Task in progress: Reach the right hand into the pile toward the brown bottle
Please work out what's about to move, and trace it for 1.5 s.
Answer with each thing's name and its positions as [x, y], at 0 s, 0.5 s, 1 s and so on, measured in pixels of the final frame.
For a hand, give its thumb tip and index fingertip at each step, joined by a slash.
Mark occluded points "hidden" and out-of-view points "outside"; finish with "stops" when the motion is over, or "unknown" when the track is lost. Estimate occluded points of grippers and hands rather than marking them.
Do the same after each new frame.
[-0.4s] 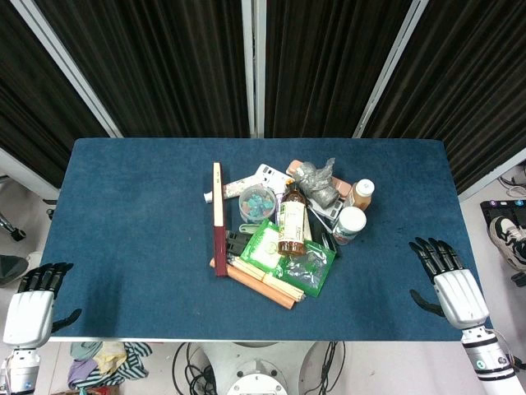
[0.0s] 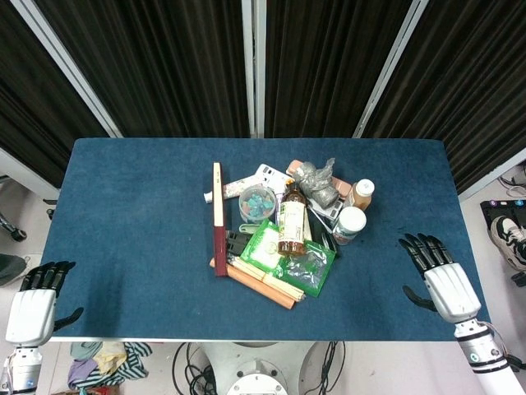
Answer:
left robot hand: [83, 309]/[75, 263] [79, 309]/[68, 264] [71, 314]/[57, 269] [70, 314]/[56, 270]
right robot hand: [404, 286]/[399, 239] [325, 255]/[311, 224] [287, 246]/[265, 218] [292, 244]/[267, 220]

